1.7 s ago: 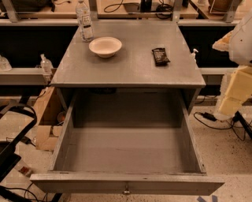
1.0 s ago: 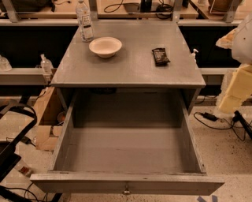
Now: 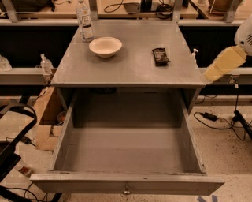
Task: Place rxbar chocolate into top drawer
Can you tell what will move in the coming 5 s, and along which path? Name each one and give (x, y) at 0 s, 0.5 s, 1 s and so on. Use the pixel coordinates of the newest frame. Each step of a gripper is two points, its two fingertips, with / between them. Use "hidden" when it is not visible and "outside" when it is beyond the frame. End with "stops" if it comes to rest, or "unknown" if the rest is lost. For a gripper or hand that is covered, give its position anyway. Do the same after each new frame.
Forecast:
robot gripper with yellow fingers: (203, 80)/(237, 36) (198, 72)/(236, 35) (188, 61)/(227, 32) (175, 47)/(215, 27) (163, 35)/(201, 23) (157, 34)/(196, 25) (152, 38)/(191, 31) (147, 44)/(186, 38) (142, 52)/(181, 45) (138, 59)/(176, 51) (141, 57)/(168, 52)

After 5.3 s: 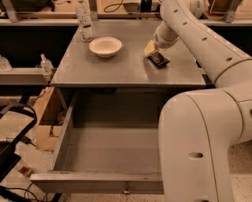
black rxbar chocolate bar: (158, 60) (159, 59) (159, 59) (162, 52) (168, 42) (172, 45) (177, 54) (168, 70) (153, 84) (139, 99) (130, 117)
robot gripper with yellow fingers: (146, 55)/(161, 52) (147, 54)/(159, 51) (147, 53)/(159, 50) (160, 41)/(163, 40) (165, 29)/(168, 29) (168, 31)/(171, 30) (172, 38)/(175, 36) (165, 55)/(167, 52) (147, 70)/(150, 68) (133, 86)/(135, 84) (124, 104)/(127, 102)

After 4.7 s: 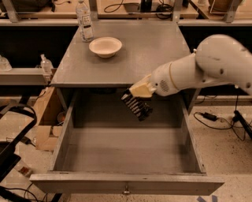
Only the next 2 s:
black rxbar chocolate bar: (136, 105) (127, 124) (123, 133) (120, 138) (118, 144)
robot gripper with yellow fingers: (130, 92)/(133, 89) (121, 111)/(124, 108) (117, 121)/(119, 119) (114, 127)/(117, 125) (112, 133)/(114, 131)

